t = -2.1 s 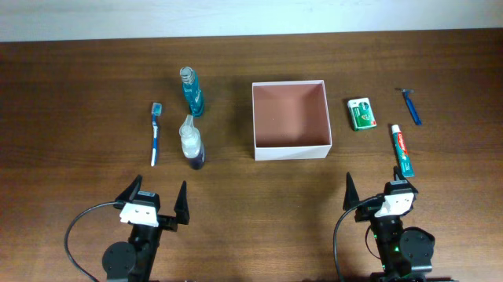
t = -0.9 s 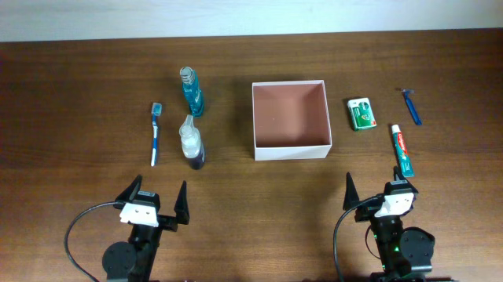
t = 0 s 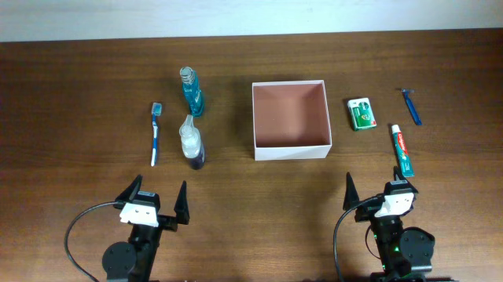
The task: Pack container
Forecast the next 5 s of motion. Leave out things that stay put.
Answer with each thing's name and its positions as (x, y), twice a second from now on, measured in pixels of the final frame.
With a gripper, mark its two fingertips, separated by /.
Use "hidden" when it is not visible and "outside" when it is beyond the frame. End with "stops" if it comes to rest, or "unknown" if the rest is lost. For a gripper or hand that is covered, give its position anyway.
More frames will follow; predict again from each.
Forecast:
robot's left gripper: (141, 177)/(183, 183) (141, 177)/(183, 183) (141, 177)/(183, 183) (141, 177)/(183, 183) (141, 177)/(183, 183) (141, 177)/(183, 183) (142, 174)/(184, 182) (127, 162)/(176, 173) (112, 89)/(170, 112) (139, 59)/(185, 80) (140, 97)/(183, 105)

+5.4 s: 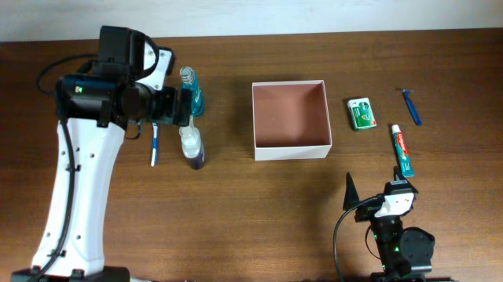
robot's left gripper: (144, 104)/(188, 109) (156, 114)/(198, 114) (160, 126)/(200, 126) (164, 128)/(204, 128) (168, 139)/(206, 139) (169, 137)/(207, 136) (177, 137)/(198, 136) stops

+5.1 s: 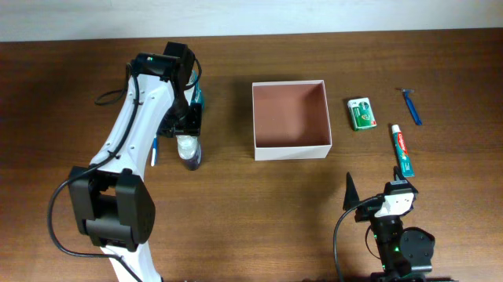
clear pump bottle with purple liquid: (188, 146) (188, 146) (188, 146) (188, 146) (188, 146) (188, 146) (188, 146) (188, 144) (189, 142) (199, 115) (231, 105)
robot's left gripper: (175, 137)/(194, 137) (176, 131)/(193, 132) (175, 134)/(192, 134) (177, 134)/(194, 135) (176, 137)/(194, 137) (177, 137)/(194, 137) (179, 137)/(192, 137) (180, 137)/(192, 138) (180, 134)/(192, 134) (191, 107)/(203, 108) (222, 90)/(234, 90)

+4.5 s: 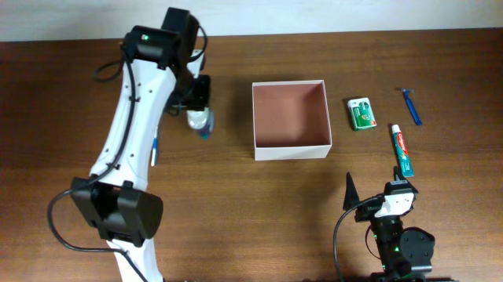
clear pump bottle with purple liquid: (199, 115) (231, 105) (251, 98) (271, 95) (275, 97) (273, 99) (271, 101) (270, 100) (269, 99) (268, 101) (267, 103)
robot's left gripper: (191, 107)/(203, 108) (222, 90)/(234, 90) (249, 70)/(261, 71) (274, 66)/(285, 68) (276, 72)/(287, 74) (275, 78)/(285, 80) (271, 78)/(282, 80) (271, 77)/(281, 78) (268, 75)/(278, 77) stops

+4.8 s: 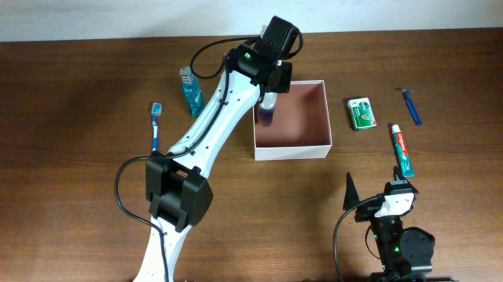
robot's left gripper: (267, 78)/(277, 79) (265, 80)/(275, 81) (263, 82)/(277, 83) (262, 81)/(276, 83) (259, 80)/(278, 82) (245, 40)/(267, 41) (200, 18)/(226, 18) (146, 38)/(172, 35) (168, 57)/(191, 56) (176, 66)/(198, 66) (182, 77)/(203, 77)

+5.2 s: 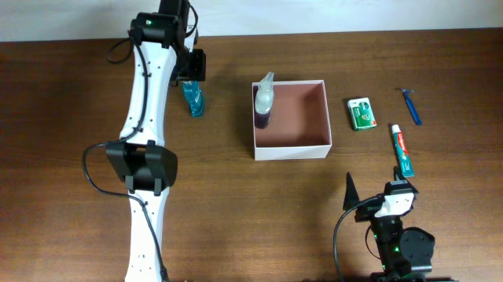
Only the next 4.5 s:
teal mouthwash bottle: (193, 92) (193, 92) (193, 92) (193, 92) (192, 91) (192, 79) (220, 59) (285, 52) (315, 63) (307, 81)
robot's left gripper: (182, 78)/(203, 78) (185, 83)/(205, 84) (186, 82)/(203, 83) (186, 82)/(202, 83) (187, 84)/(200, 84) (185, 77)/(199, 77) (206, 22)/(222, 23) (281, 22)/(299, 27) (312, 34)/(330, 39) (304, 56)/(320, 60)

